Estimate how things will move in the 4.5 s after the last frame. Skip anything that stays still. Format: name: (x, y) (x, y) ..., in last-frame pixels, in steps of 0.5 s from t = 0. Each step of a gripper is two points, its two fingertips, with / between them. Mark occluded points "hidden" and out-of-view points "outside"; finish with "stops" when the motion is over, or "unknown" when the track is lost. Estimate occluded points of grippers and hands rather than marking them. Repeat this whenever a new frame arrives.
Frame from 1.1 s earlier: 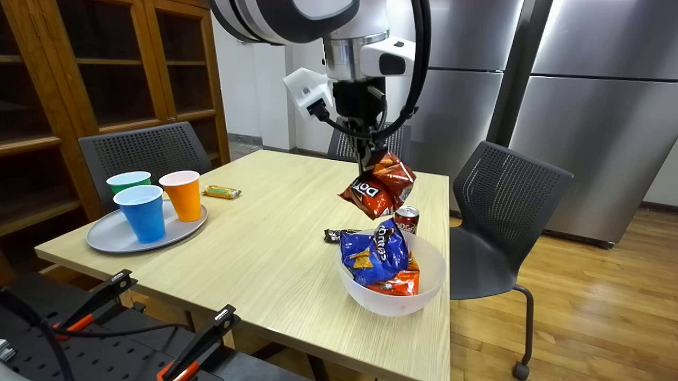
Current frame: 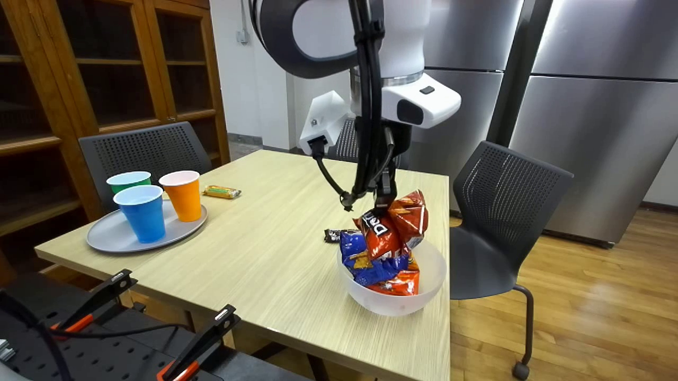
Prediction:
red Doritos chip bag: (393, 224) (401, 237) (405, 247) stops
gripper: (381, 214)/(381, 214) (395, 224)/(395, 224) (400, 239)/(400, 239) (404, 243)/(404, 242) (407, 240)/(402, 226) (417, 222)/(403, 194) (419, 196)/(401, 169) (399, 169)/(374, 150) (368, 147)/(339, 136) (342, 142)/(313, 134)

